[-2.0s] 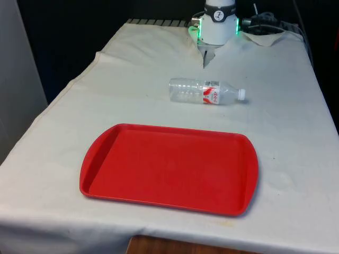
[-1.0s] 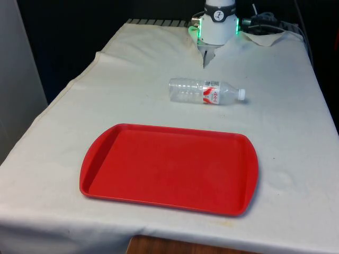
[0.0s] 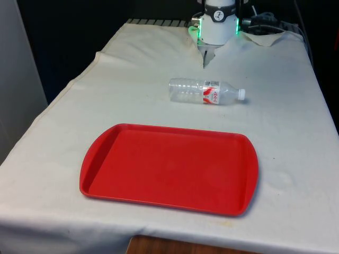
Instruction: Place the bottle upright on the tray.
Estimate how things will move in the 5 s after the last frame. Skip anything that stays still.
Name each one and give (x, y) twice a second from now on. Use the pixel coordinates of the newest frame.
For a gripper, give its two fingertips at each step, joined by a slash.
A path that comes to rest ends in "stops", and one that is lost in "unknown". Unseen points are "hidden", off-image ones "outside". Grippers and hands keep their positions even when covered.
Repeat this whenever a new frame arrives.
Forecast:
black robot gripper: (203, 11)/(240, 8) (205, 18)/(242, 17) (206, 22)/(242, 22) (206, 28)/(242, 28) (206, 34)/(242, 35) (207, 40)/(242, 40) (208, 42)/(243, 42) (210, 45)/(244, 43) (212, 49)/(245, 46) (213, 53)/(245, 49) (214, 58)/(245, 52)

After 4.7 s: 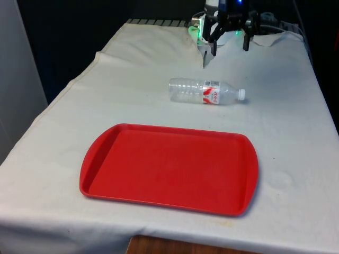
black robot gripper: (214, 55)/(246, 50) (215, 60)/(244, 53) (215, 65)/(242, 56) (216, 68)/(240, 58) (218, 71)/(238, 59) (219, 75)/(237, 62) (220, 76)/(234, 63) (221, 78)/(232, 64) (223, 80)/(230, 66) (225, 83)/(228, 68) (225, 84)/(227, 68)

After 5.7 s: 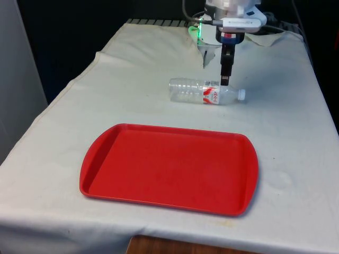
black robot gripper: (225, 84)/(226, 69) (223, 84)/(225, 69) (221, 84)/(224, 68) (220, 84)/(223, 68) (220, 84)/(222, 69) (220, 85)/(222, 69) (218, 85)/(219, 69) (215, 86)/(217, 70) (214, 88)/(216, 73) (213, 92)/(215, 76) (211, 96)/(213, 80)

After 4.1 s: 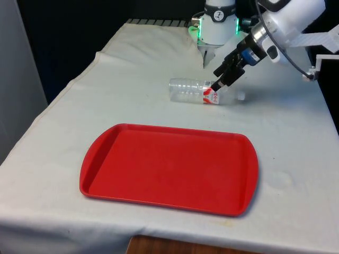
clear plastic bottle: (204, 92) (204, 92) (204, 92) (204, 92) (204, 92) (204, 91) (204, 87) (204, 79) (204, 65) (203, 56) (197, 52)
black robot gripper: (214, 88)/(216, 74) (212, 92)/(215, 77) (211, 96)/(213, 80) (211, 97)/(213, 81) (210, 98)/(213, 82) (210, 96)/(212, 82) (209, 92)/(211, 83) (208, 84)/(210, 77) (208, 69)/(210, 63) (208, 60)/(210, 54) (201, 56)/(203, 49)

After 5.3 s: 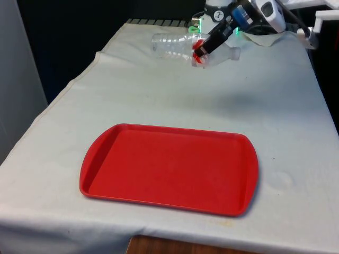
clear plastic bottle: (193, 49) (187, 47) (181, 44) (177, 40) (178, 37) (181, 35) (183, 38) (185, 42) (187, 47) (191, 57) (195, 64)
black robot gripper: (198, 53)/(200, 47) (191, 50)/(194, 44) (185, 47)/(188, 40) (182, 42)/(185, 36) (182, 39)/(185, 33) (185, 37)/(188, 30) (187, 40)/(190, 33) (189, 43)/(191, 37) (191, 48)/(194, 41) (196, 58)/(198, 52) (199, 65)/(201, 58)

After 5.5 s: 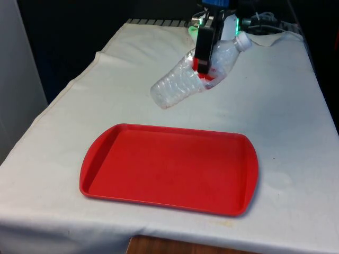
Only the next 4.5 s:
clear plastic bottle: (199, 71) (202, 75) (205, 77) (206, 80) (202, 84) (194, 90) (183, 97) (169, 103) (164, 108) (163, 116)
black robot gripper: (203, 71)/(204, 64) (205, 75)/(207, 68) (208, 78)/(209, 70) (209, 80)/(210, 73) (204, 84)/(206, 77) (196, 90)/(198, 83) (184, 98)/(186, 90) (168, 103)/(172, 96) (162, 108)/(165, 101) (160, 116)/(164, 108)

